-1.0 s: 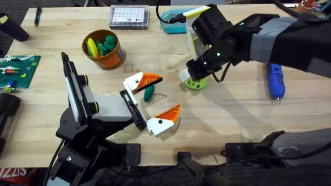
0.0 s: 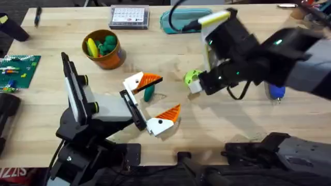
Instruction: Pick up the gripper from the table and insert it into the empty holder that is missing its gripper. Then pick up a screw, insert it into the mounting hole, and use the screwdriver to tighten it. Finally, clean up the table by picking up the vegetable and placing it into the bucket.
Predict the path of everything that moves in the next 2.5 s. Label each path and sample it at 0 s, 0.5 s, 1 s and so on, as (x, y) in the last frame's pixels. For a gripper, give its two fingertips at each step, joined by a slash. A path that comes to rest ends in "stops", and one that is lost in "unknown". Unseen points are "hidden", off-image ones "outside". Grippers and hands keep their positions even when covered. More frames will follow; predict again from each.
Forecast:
right gripper: (199, 86)/(212, 72) (197, 87)/(211, 74) (195, 87)/(209, 74) (197, 86)/(207, 76) (198, 84)/(206, 77) (200, 83)/(204, 79)

